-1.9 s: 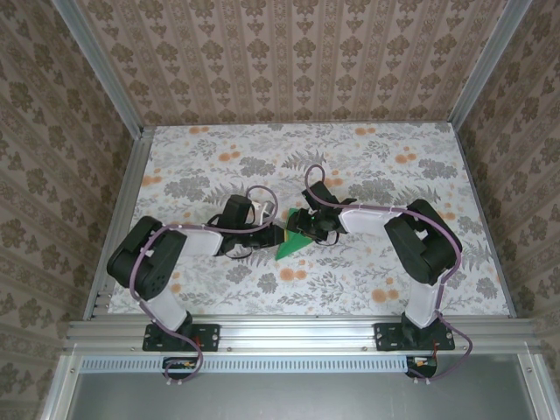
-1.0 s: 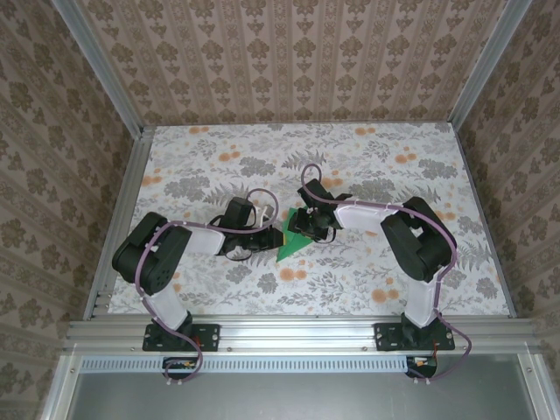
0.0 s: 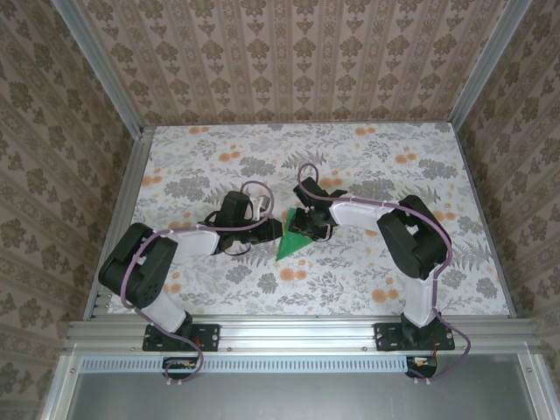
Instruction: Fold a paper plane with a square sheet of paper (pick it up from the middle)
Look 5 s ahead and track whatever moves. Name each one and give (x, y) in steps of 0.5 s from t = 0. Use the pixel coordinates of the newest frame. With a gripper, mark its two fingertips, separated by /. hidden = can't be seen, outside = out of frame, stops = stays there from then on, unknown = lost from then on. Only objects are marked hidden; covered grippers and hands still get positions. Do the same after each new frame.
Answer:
robot's left gripper: (280, 232)/(284, 231) (283, 233)/(286, 232) (288, 239)/(288, 239) (284, 242)/(284, 242) (283, 242)/(283, 242) (285, 242)/(285, 242) (285, 242)/(285, 242) (285, 242)/(285, 242) (284, 244)/(284, 244) (285, 248)/(286, 247) (282, 255)/(283, 255)
robot's right gripper: (295, 232)/(305, 235) (295, 232)/(305, 236) (295, 232)/(305, 236) (295, 232)/(305, 236) (295, 233)/(306, 236) (298, 230)/(309, 234) (290, 227)/(294, 228) (290, 234)/(293, 235) stops

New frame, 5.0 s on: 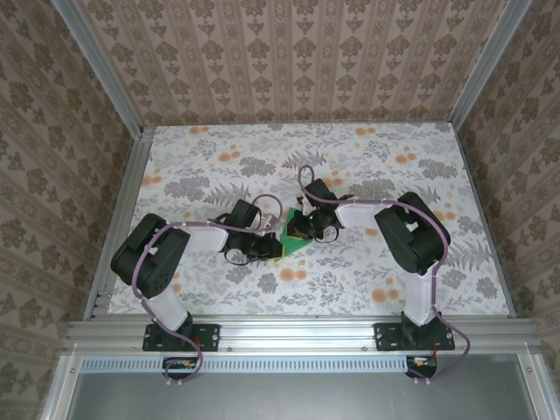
robot's left gripper: (282, 256)/(283, 255) (279, 247)/(280, 247) (282, 241)/(282, 241) (285, 240)/(285, 240) (284, 246)/(284, 246) (280, 251)/(281, 251) (279, 257)/(279, 256) (277, 262)/(278, 262) (277, 263)/(278, 263) (275, 270)/(276, 270) (271, 253)/(272, 253)

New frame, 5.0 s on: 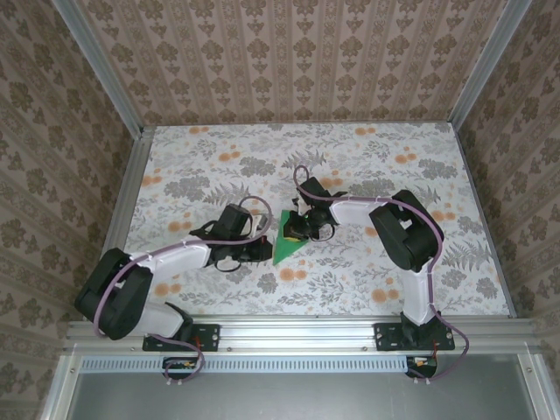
robot's left gripper: (271, 253)/(272, 253) (275, 244)/(275, 244) (276, 240)/(276, 240) (275, 241)/(275, 241) stops
robot's right gripper: (285, 237)/(287, 238) (283, 230)/(284, 231) (282, 229)/(284, 230) (288, 224)/(290, 224) (294, 214)/(296, 215) (306, 198)/(308, 198) (296, 201)/(299, 202) (282, 232)/(282, 232) (281, 237)/(281, 237) (281, 236)/(282, 236) (291, 222)/(291, 223)

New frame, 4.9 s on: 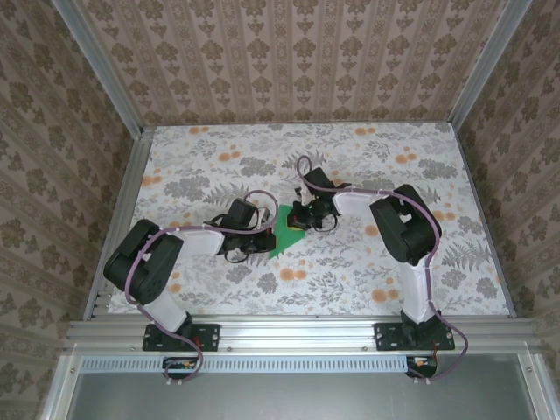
green folded paper: (289, 228) (289, 230) (288, 231) (286, 232) (286, 233) (284, 226) (278, 210) (274, 197) (272, 195) (271, 196) (254, 197)
robot's left gripper: (274, 246)/(274, 246) (274, 247)/(274, 247) (270, 246)/(276, 246) (256, 231)/(267, 227) (254, 232)/(267, 227) (249, 233)/(262, 225) (243, 224)/(258, 212) (255, 206)/(263, 198) (262, 196)/(265, 192) (261, 191)/(262, 190) (247, 194)/(248, 194)
robot's right gripper: (289, 226)/(289, 226) (303, 205)/(304, 205) (309, 195)/(317, 198) (292, 213)/(303, 218) (287, 219)/(297, 223) (282, 218)/(285, 219) (277, 199)/(278, 199) (274, 183)/(274, 184) (273, 181)/(273, 182) (275, 180)/(277, 185) (307, 183)/(323, 190)

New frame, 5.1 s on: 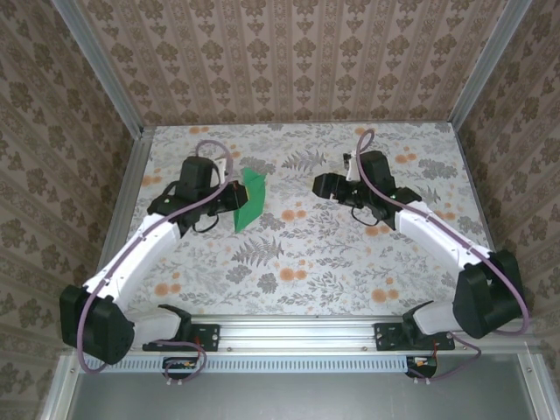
green folded paper: (250, 198) (244, 201) (261, 213) (265, 218) (268, 223) (268, 223) (273, 223) (282, 234) (285, 236) stops
robot's left gripper: (245, 194)/(246, 194) (240, 202)/(240, 202) (258, 211)/(261, 213) (274, 212)/(289, 218) (222, 204)/(244, 199) (191, 227)/(215, 213) (194, 226)/(218, 212) (216, 223)/(239, 214) (237, 220)/(256, 212) (240, 222)/(259, 214) (253, 240)/(269, 233)
robot's right gripper: (314, 185)/(332, 191) (338, 189)/(364, 192) (345, 195)/(375, 199) (352, 194)/(382, 200) (300, 213)/(322, 213) (248, 235)/(264, 232) (261, 233)/(276, 231) (278, 252)/(290, 245) (285, 237)/(292, 236) (289, 238)/(296, 236) (293, 238)/(299, 238)

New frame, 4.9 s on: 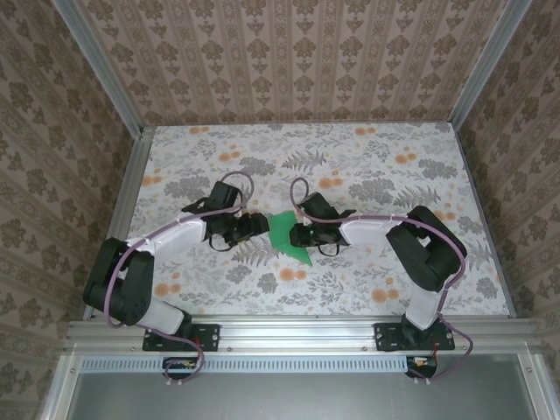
green folded paper: (288, 234) (287, 234) (287, 234) (287, 234) (287, 233) (288, 233) (287, 232) (285, 232) (282, 234) (279, 232) (273, 229)
robot's left gripper: (248, 237)/(266, 230) (265, 244)/(274, 238) (267, 247)/(276, 240) (272, 244)/(279, 239) (276, 240)/(278, 239) (277, 240)/(277, 240) (274, 237)/(274, 237) (274, 238)/(274, 238) (273, 237)/(273, 237) (272, 237)/(272, 237) (244, 223)/(255, 212)
robot's right gripper: (293, 239)/(299, 239) (293, 236)/(299, 237) (294, 236)/(299, 237) (294, 236)/(299, 237) (292, 236)/(299, 237) (293, 235)/(303, 235) (289, 242)/(300, 235) (280, 256)/(288, 246) (278, 249)/(286, 240) (280, 245)/(282, 242) (281, 241)/(281, 241)

